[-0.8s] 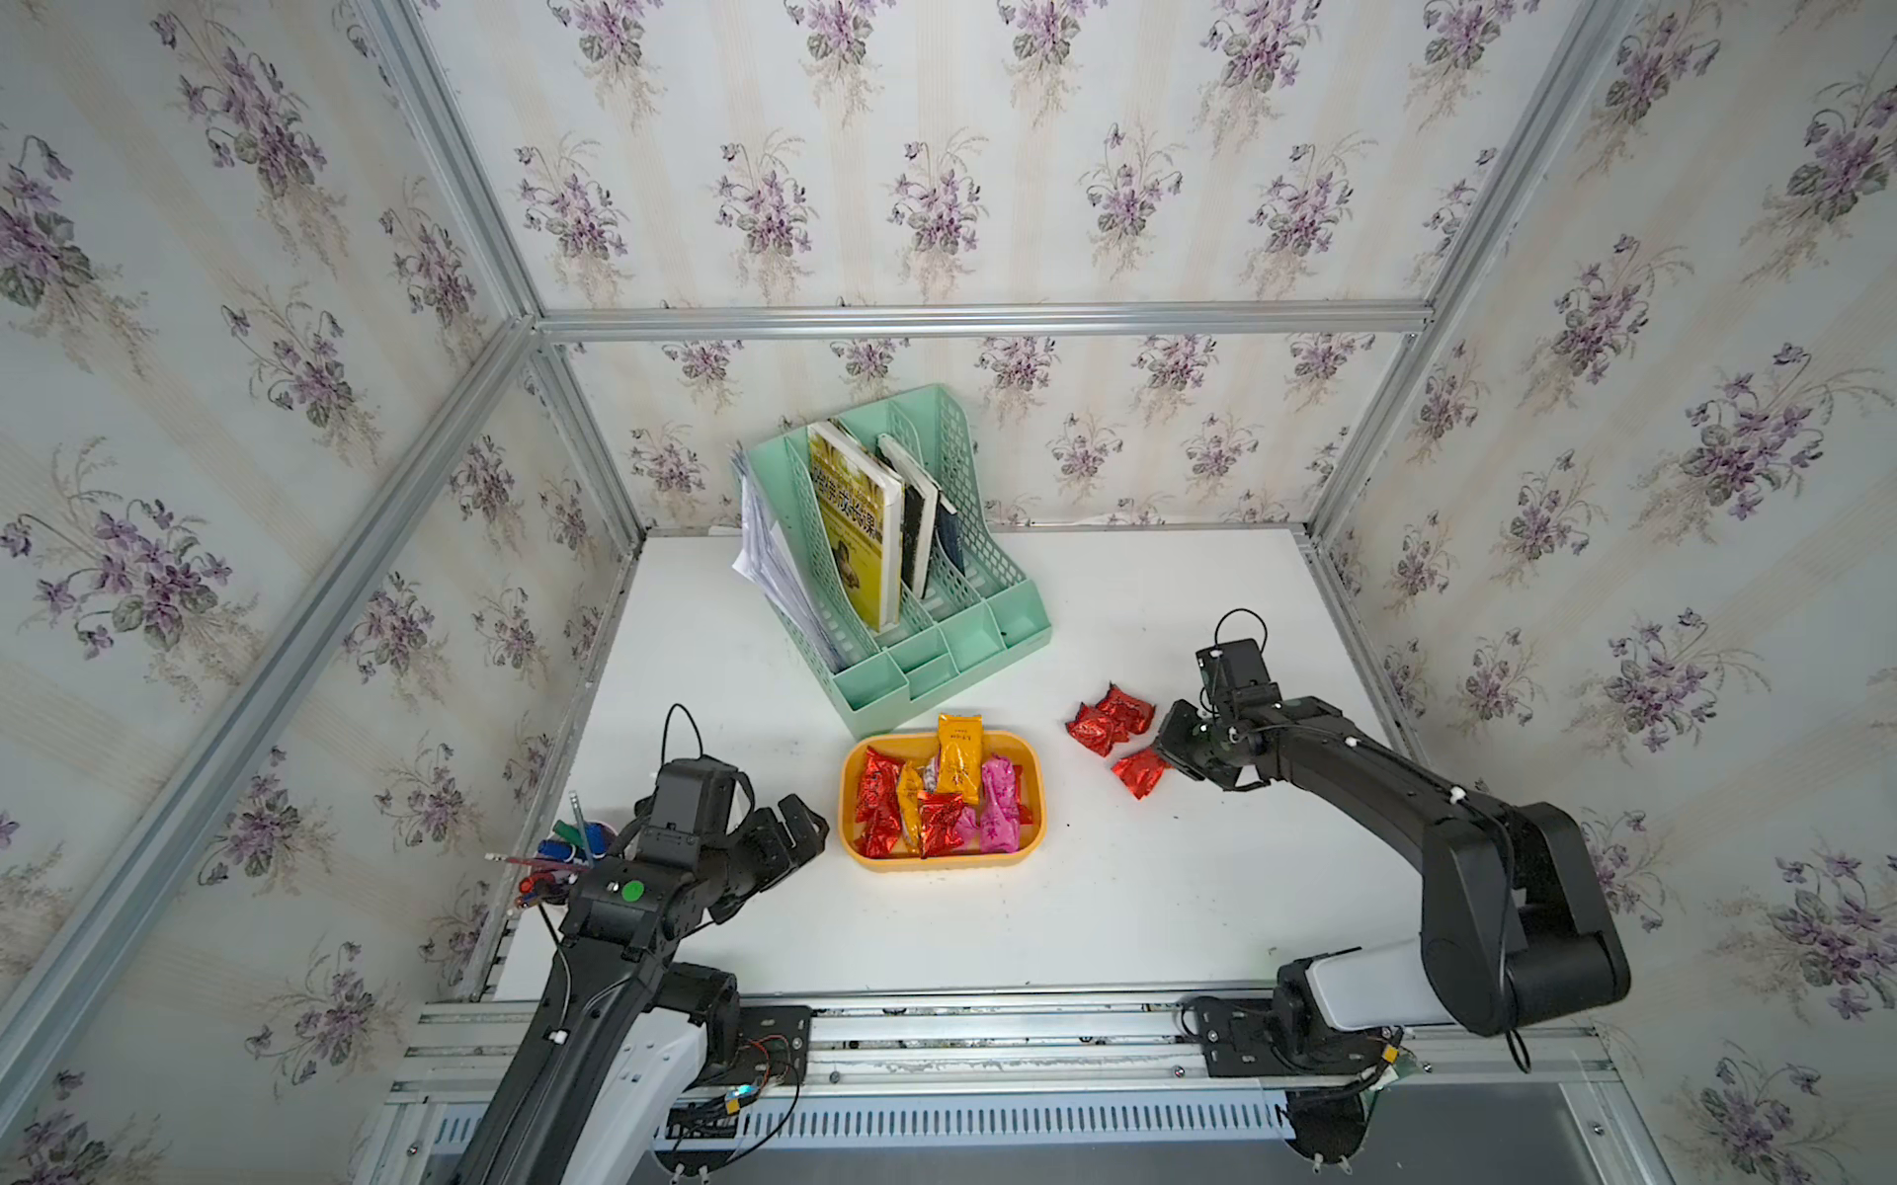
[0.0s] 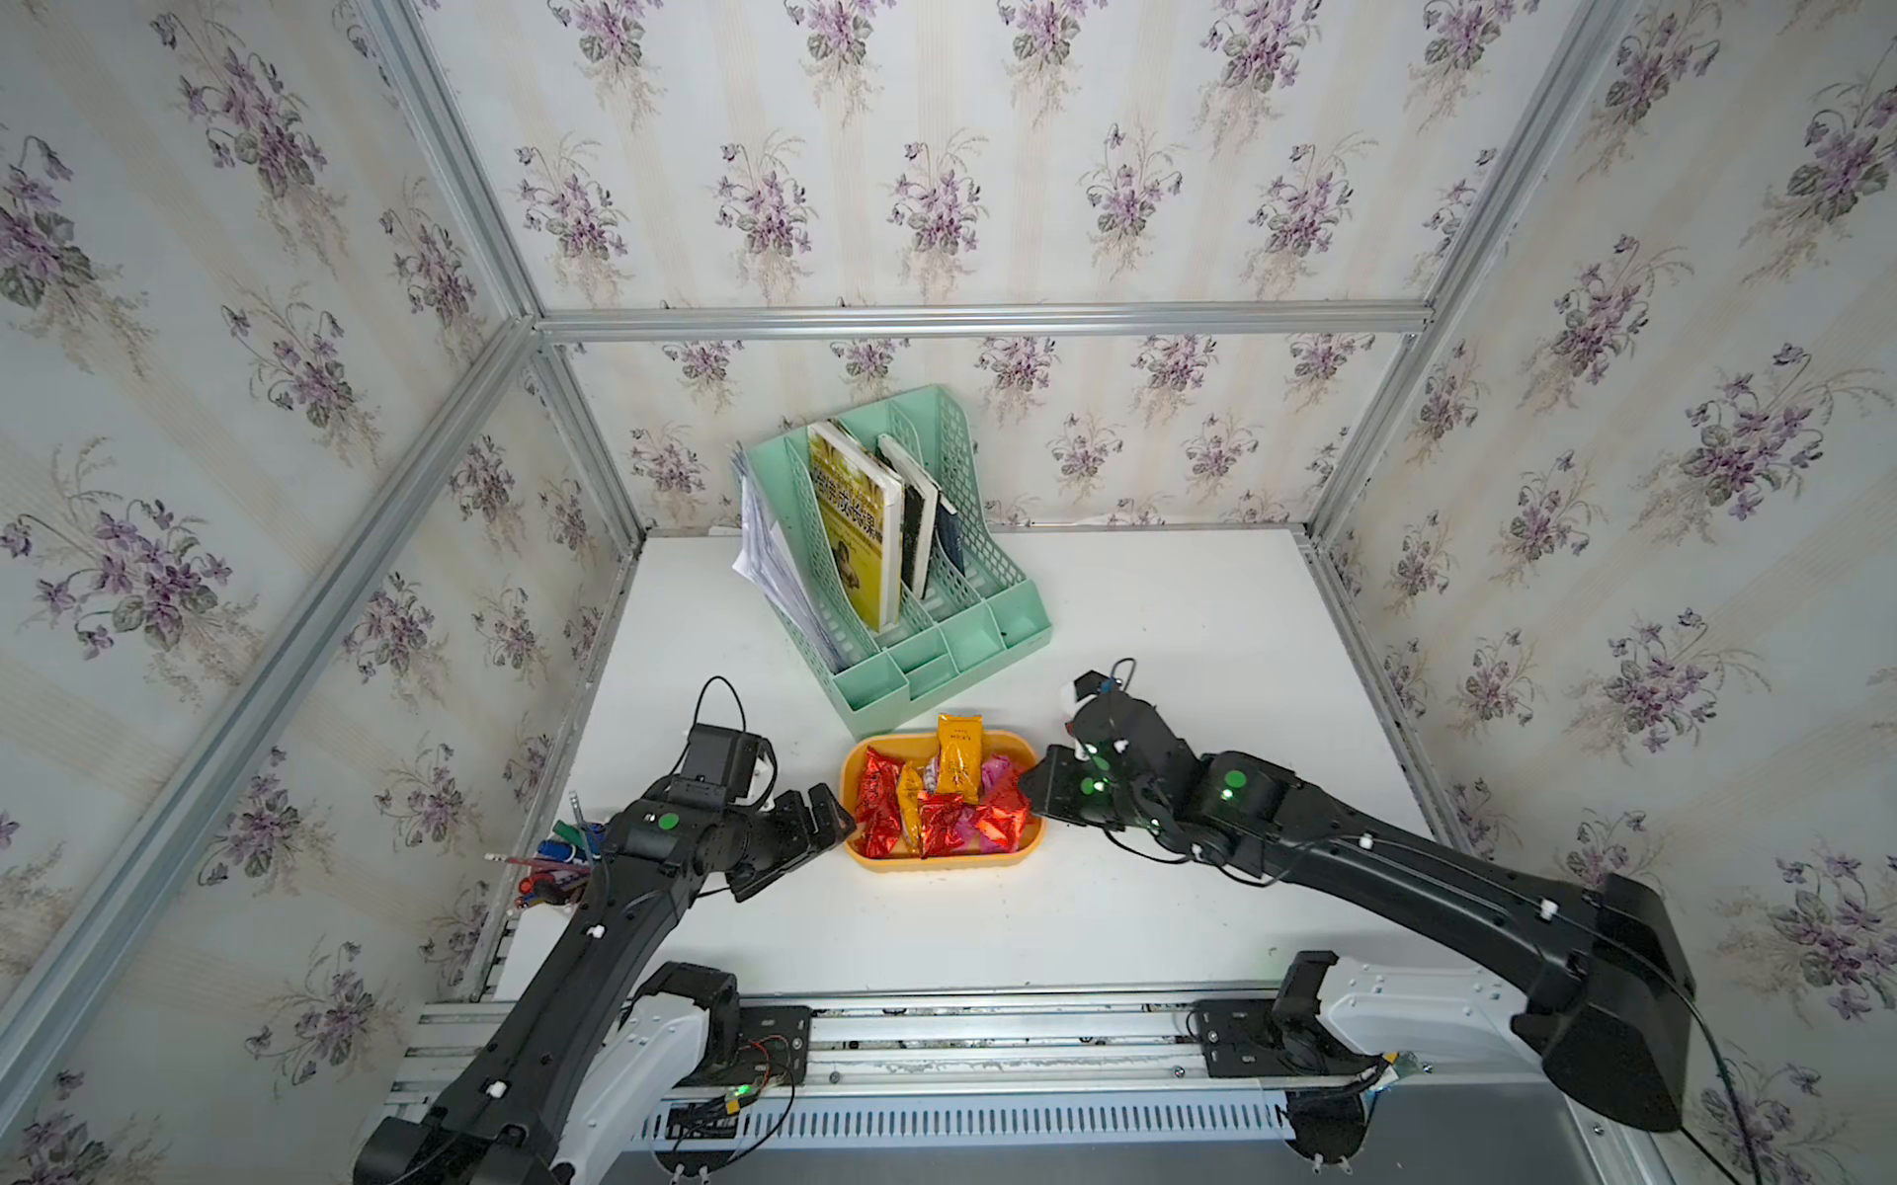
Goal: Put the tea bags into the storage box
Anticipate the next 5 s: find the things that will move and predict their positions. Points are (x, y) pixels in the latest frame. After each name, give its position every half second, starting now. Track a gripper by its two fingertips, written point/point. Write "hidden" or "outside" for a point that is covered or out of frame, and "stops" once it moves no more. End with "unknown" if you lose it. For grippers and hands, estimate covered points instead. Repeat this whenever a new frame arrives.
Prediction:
red tea bag: (1002, 815) (886, 782) (880, 788) stops
red tea bag: hidden hidden hidden hidden hidden hidden (1109, 717) (1103, 723) (981, 785) (877, 767) (887, 775)
robot's left gripper: (790, 863)/(853, 825) (763, 879)/(827, 833) (746, 890)/(810, 840) (757, 870)/(823, 824) (773, 842)/(838, 800) (770, 852)/(831, 804) (764, 872)/(823, 820) stops
robot's right gripper: (1021, 781)/(1023, 781) (894, 745)/(896, 744) (865, 768)/(892, 762) (954, 732)/(998, 736) (1140, 733)/(1185, 772) (1111, 721)/(1148, 744) (1116, 744)/(1117, 744) (1110, 752)/(1112, 753) (996, 813)/(998, 813) (902, 785)/(904, 785) (894, 785)/(935, 782)

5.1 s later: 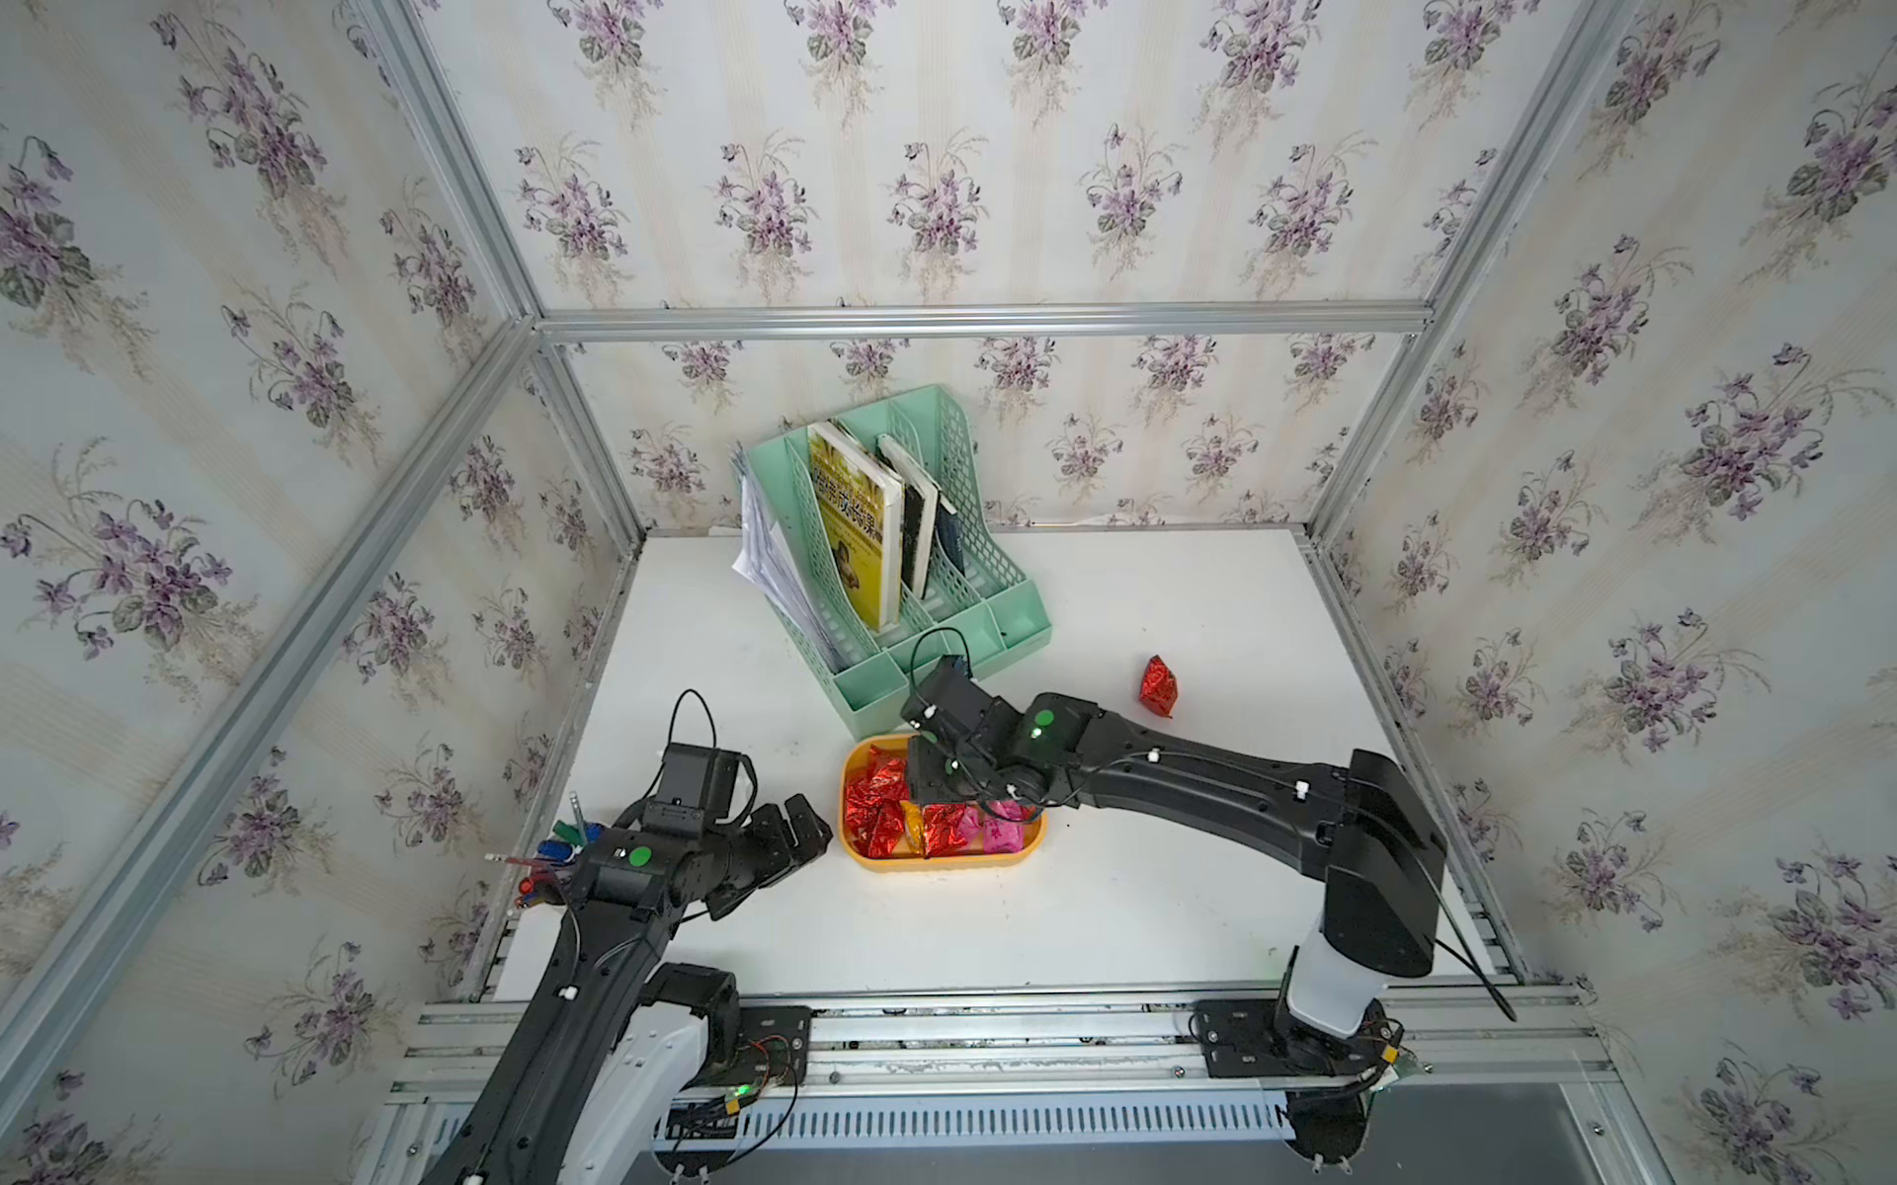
red tea bag: (1156, 684) (1156, 690) (1156, 693) hidden hidden (1005, 818) (990, 819) (975, 820) stops
robot's left gripper: (763, 875)/(829, 832) (772, 853)/(835, 807) (771, 840)/(830, 789) (762, 859)/(821, 806) (765, 859)/(827, 810) (777, 860)/(840, 817) (774, 869)/(838, 828) (750, 844)/(820, 806) (700, 742)/(777, 729) (715, 692)/(788, 691) (707, 691)/(780, 690)
robot's right gripper: (907, 773)/(949, 771) (1118, 698)/(1163, 721) (1129, 667)/(1195, 684) (1139, 694)/(1165, 698) (1126, 715)/(1146, 719) (991, 817)/(1011, 817) (941, 814)/(969, 811) (997, 743)/(1067, 747) (1234, 708)/(1300, 733) (1211, 690)/(1283, 703) (1215, 672)/(1288, 684)

